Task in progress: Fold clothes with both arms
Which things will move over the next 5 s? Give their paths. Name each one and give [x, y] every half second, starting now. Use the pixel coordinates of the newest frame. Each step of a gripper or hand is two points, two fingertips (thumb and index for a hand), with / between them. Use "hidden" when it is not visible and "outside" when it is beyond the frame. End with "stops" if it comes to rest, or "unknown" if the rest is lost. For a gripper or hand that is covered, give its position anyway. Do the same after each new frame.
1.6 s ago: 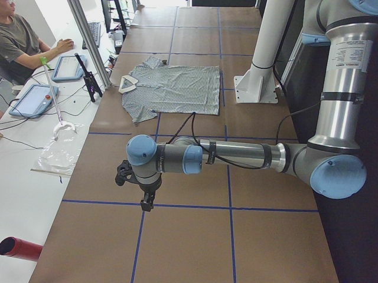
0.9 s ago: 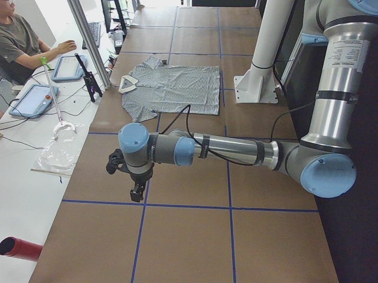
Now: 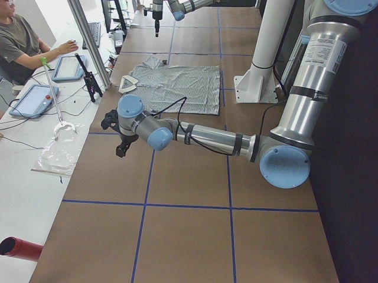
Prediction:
robot's left gripper: [123, 155]/[135, 140] [126, 139]/[134, 124] [126, 135]/[133, 120] [126, 134]/[133, 119] [126, 134]/[133, 119] [126, 135]/[133, 120] [126, 135]/[133, 120] [126, 135]/[133, 120] [126, 134]/[134, 119] [126, 131]/[133, 116] [125, 128]/[133, 114]
robot's right gripper: [158, 38]/[158, 33] [151, 52]/[151, 47] [152, 58]/[152, 52] [152, 60]/[152, 55] [152, 59]/[152, 58] [150, 58]/[150, 58] [150, 65]/[150, 65] [145, 73]/[145, 73] [145, 75]/[144, 69] [148, 66]/[149, 60] [153, 66]/[154, 60]

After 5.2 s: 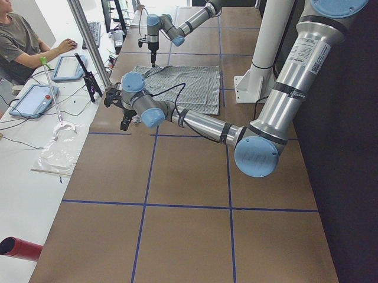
robot's right gripper: [154, 68]/[155, 62] [157, 72]/[157, 66] [156, 74]/[156, 68] [161, 81]/[161, 76] [158, 78]/[158, 73] [151, 70]/[150, 62] [152, 71]/[151, 66] [154, 73]/[153, 69] [156, 74]/[155, 71] [159, 76]/[158, 73] [166, 78]/[165, 74]

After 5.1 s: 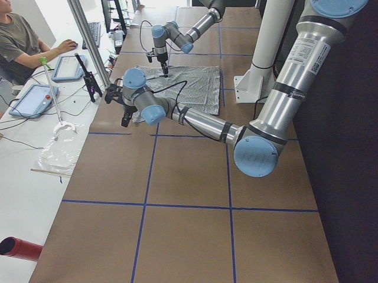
robot's left gripper: [126, 125]/[133, 110] [131, 122]/[136, 108] [131, 124]/[134, 111] [134, 124]/[137, 113] [135, 125]/[138, 115] [136, 119]/[136, 117] [142, 102]/[142, 101] [144, 90]/[144, 90] [142, 91]/[141, 83] [143, 92]/[142, 81] [144, 97]/[143, 85]
robot's right gripper: [167, 78]/[165, 74] [166, 72]/[164, 65] [163, 56]/[164, 50] [164, 54]/[164, 47] stops

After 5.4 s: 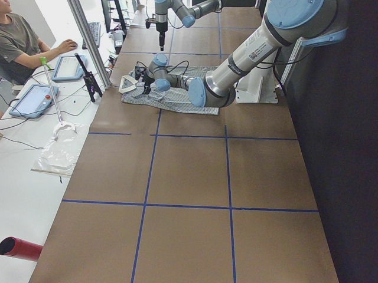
robot's left gripper: [144, 94]/[143, 83] [145, 88]/[145, 77] [144, 85]/[144, 73] [151, 94]/[151, 82] [169, 98]/[172, 86] [175, 96]/[178, 83] [174, 96]/[178, 84] [174, 96]/[178, 84] [174, 97]/[178, 85] [174, 97]/[177, 85] [192, 99]/[190, 86]
robot's right gripper: [163, 51]/[164, 46] [161, 47]/[162, 42] [161, 45]/[162, 40] [175, 46]/[177, 41] [199, 60]/[201, 55] [212, 69]/[213, 63] [216, 71]/[218, 64] [216, 71]/[218, 65] [216, 70]/[217, 67] [216, 68]/[216, 68] [215, 65]/[215, 65]

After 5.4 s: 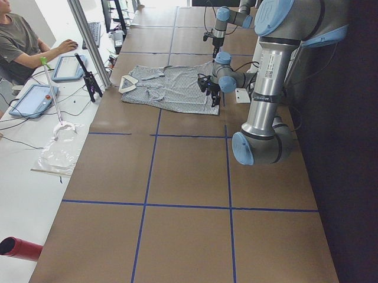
robot's left gripper: [212, 107]/[208, 96] [221, 116]/[216, 107] [220, 119]/[215, 110] [219, 118]/[215, 112] [218, 115]/[215, 110] [216, 112]/[215, 111] [217, 104]/[217, 103] [235, 90]/[235, 90] [237, 82]/[237, 81] [203, 82]/[203, 82] [174, 97]/[174, 97]
robot's right gripper: [214, 63]/[214, 63] [213, 63]/[213, 62] [213, 62]/[213, 62] [212, 62]/[212, 62] [212, 62]/[212, 62] [212, 62]/[212, 62] [213, 61]/[213, 60] [222, 53]/[222, 53] [219, 52]/[219, 52] [192, 52]/[192, 52] [168, 54]/[168, 54]

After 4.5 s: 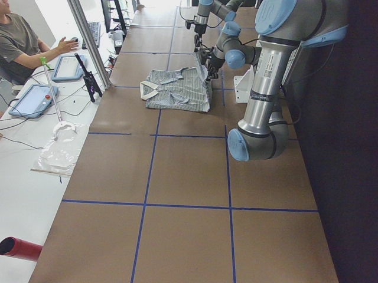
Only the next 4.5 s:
striped polo shirt: [180, 88] [176, 89] [172, 89] [169, 89] stops
human hand on the right: [65, 37]/[77, 40] [67, 38]/[78, 41] [70, 39]/[78, 42] stops
robot's left gripper: [205, 81]/[205, 81] [176, 96]/[176, 96] [156, 104]/[156, 103] [148, 108]/[148, 108] [147, 106]/[147, 105] [147, 107]/[147, 102] [149, 107]/[148, 96] [151, 102]/[150, 89] stops
robot's right gripper: [194, 52]/[194, 52] [169, 54]/[169, 53] [153, 59]/[153, 59] [150, 60]/[150, 60] [150, 61]/[150, 60] [151, 62]/[151, 60] [160, 62]/[159, 57] [179, 66]/[178, 61] [185, 71]/[184, 66] [184, 70]/[184, 69]

